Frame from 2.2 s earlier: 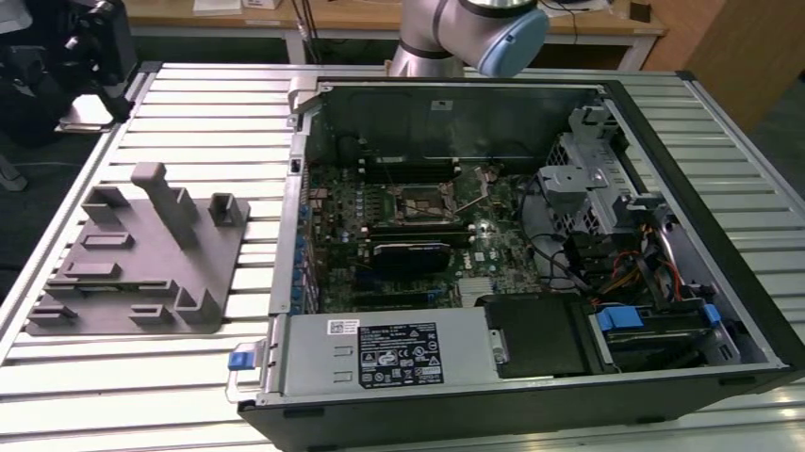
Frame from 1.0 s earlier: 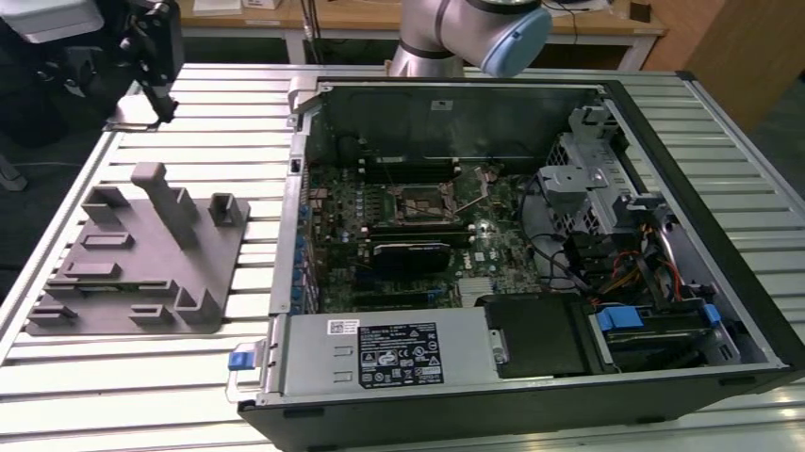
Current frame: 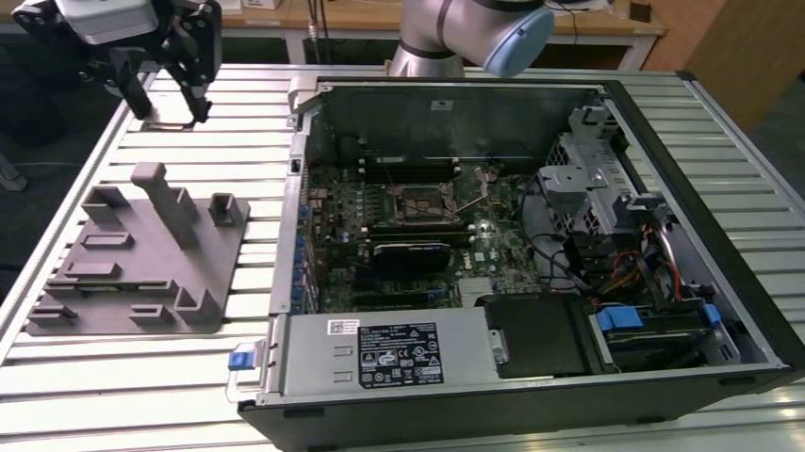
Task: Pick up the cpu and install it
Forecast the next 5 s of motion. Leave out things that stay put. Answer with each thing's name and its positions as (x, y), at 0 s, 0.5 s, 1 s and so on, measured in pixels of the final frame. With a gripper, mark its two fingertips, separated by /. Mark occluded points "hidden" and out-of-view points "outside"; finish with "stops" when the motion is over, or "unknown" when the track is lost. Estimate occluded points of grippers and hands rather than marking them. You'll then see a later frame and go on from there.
silver CPU chip: (169, 110) (187, 111) (205, 111) (224, 112) (243, 112) (261, 112) (278, 112) (294, 113) (312, 113) (331, 112) (347, 112)
gripper: (202, 115)/(153, 114) (220, 115)/(171, 114) (238, 115)/(190, 114) (256, 115)/(208, 114) (273, 115)/(226, 114) (291, 115)/(243, 114) (308, 115)/(260, 114) (323, 115)/(276, 114) (340, 115)/(293, 114) (357, 115)/(311, 114) (374, 115)/(328, 114)

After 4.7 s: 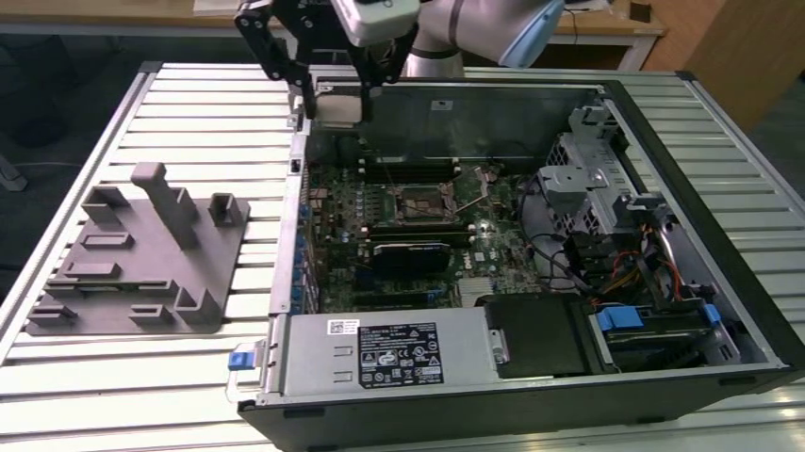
silver CPU chip: (338, 112) (352, 112) (365, 112) (376, 114) (386, 116) (396, 118) (405, 121) (413, 123) (422, 127) (429, 131) (434, 135)
gripper: (365, 115)/(318, 114) (379, 115)/(333, 114) (391, 116)/(346, 114) (400, 117)/(355, 116) (410, 119)/(366, 118) (419, 122)/(375, 121) (427, 124)/(384, 122) (436, 126)/(394, 125) (444, 130)/(402, 129) (450, 135)/(409, 133) (455, 138)/(415, 137)

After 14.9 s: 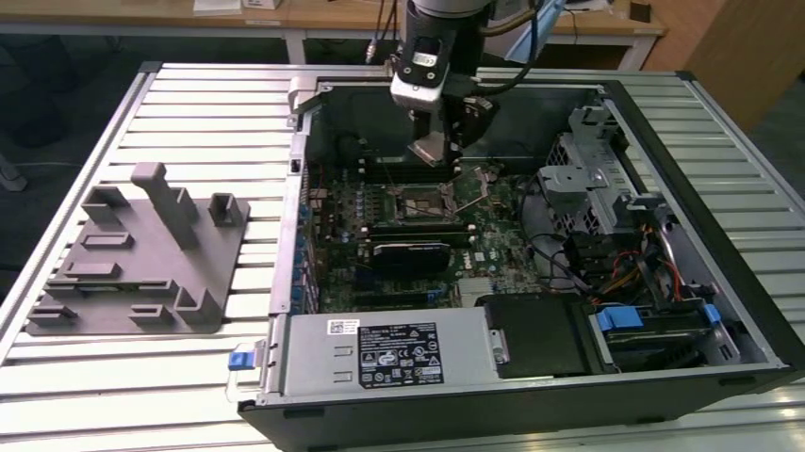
silver CPU chip: (430, 148) (430, 149) (430, 150) (430, 151) (430, 152) (431, 154) (432, 157) (433, 159) (432, 164) (432, 168) (431, 172)
gripper: (448, 160)/(423, 140) (447, 161)/(425, 140) (446, 163)/(427, 141) (445, 164)/(428, 141) (443, 165)/(430, 142) (442, 167)/(431, 143) (440, 170)/(432, 146) (438, 175)/(433, 150) (437, 180)/(432, 155) (437, 185)/(431, 160) (436, 189)/(430, 164)

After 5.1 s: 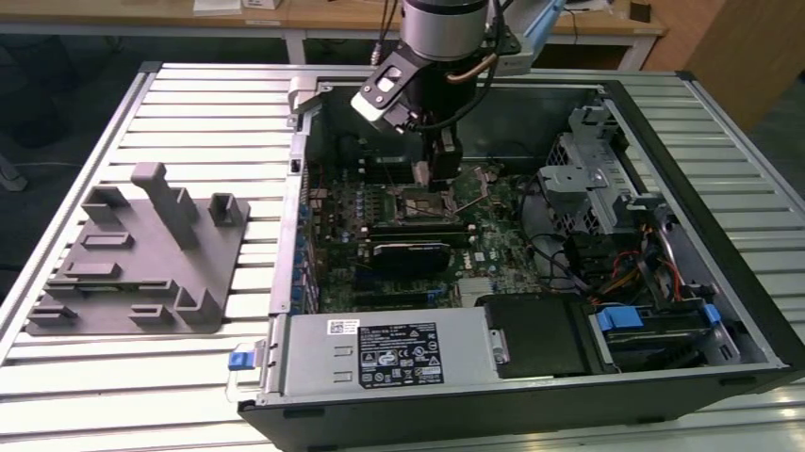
silver CPU chip: (431, 173) (431, 177) (430, 180) (430, 184) (429, 188) (428, 188) (428, 188) (427, 190) stops
gripper: (436, 189)/(430, 164) (436, 190)/(430, 166) (434, 196)/(429, 172) (434, 201)/(429, 177) (433, 204)/(428, 180) (432, 202)/(427, 179) (432, 202)/(426, 178) (431, 204)/(426, 181) (430, 207)/(425, 184) stops

